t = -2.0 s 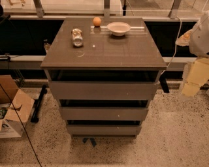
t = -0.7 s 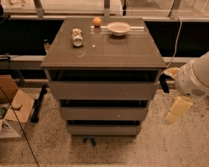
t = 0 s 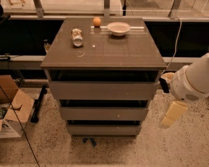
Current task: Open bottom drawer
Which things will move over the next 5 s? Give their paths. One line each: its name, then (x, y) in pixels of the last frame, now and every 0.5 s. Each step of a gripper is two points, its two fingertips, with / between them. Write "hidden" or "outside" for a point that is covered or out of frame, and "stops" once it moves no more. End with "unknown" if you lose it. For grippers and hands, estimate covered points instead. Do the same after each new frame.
robot gripper: (161, 76)/(161, 127) (161, 84)/(159, 133) (161, 92)/(159, 137) (160, 94)/(156, 138) (157, 99)/(152, 143) (156, 106)/(148, 145) (156, 112)/(146, 146) (153, 115)/(144, 148) (149, 118)/(140, 150) (145, 121)/(138, 151) (144, 124)/(137, 151)

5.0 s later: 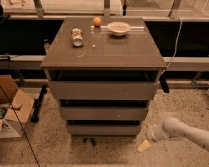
grey drawer: (104, 128) (104, 128) (104, 128) (104, 128) (104, 128) (104, 128) (104, 128) (104, 130) (104, 134) (103, 138) (103, 138)
robot gripper: (144, 124)/(137, 151) (140, 124)/(134, 151) (133, 125)/(128, 151) (127, 125)/(122, 150) (126, 123)/(120, 147) (126, 122)/(119, 144) (125, 121)/(119, 140) (125, 126)/(121, 137) (126, 134)/(126, 139) (125, 144)/(125, 148) (124, 141)/(123, 149)

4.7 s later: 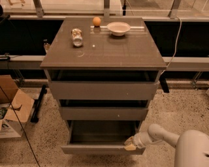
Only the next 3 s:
grey drawer: (103, 138) (103, 138) (103, 138) (103, 138) (103, 139) (103, 141) (103, 143)
robot gripper: (124, 143)/(124, 148) (124, 140)/(122, 149) (128, 134)/(124, 160) (127, 139)/(123, 160) (126, 143)/(124, 157) (126, 147)/(124, 156) (126, 151)/(124, 160)

